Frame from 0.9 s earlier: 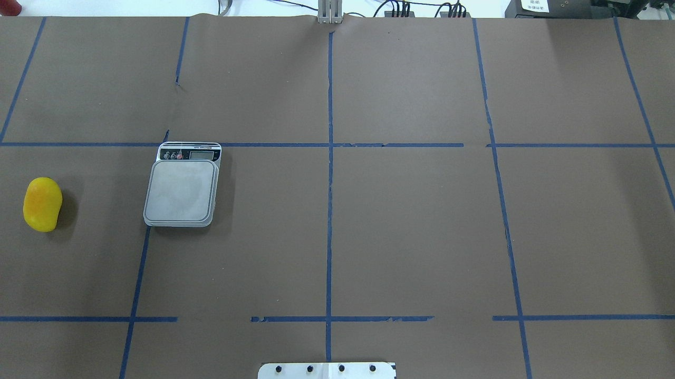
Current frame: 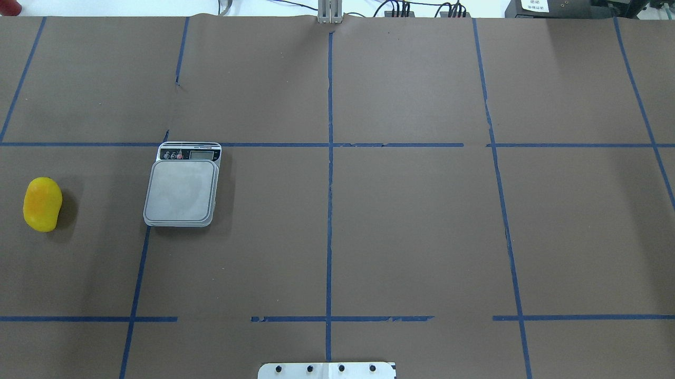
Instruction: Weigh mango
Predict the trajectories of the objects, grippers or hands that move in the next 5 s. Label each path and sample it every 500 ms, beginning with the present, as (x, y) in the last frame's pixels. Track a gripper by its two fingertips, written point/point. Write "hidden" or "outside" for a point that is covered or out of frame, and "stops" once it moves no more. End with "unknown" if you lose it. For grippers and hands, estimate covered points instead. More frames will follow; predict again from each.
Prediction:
yellow mango: (42, 204) (42, 204) (42, 204) (42, 204) (52, 202) (108, 198) (166, 195) (176, 189) (175, 183) stops
black robot gripper: outside outside (29, 184)/(0, 184) (45, 195)/(8, 196) (64, 197)/(30, 197) (123, 193)/(91, 192) (182, 188)/(152, 187) (191, 183)/(161, 182) (192, 177)/(158, 177) (169, 171)/(131, 171) (106, 153)/(67, 153)

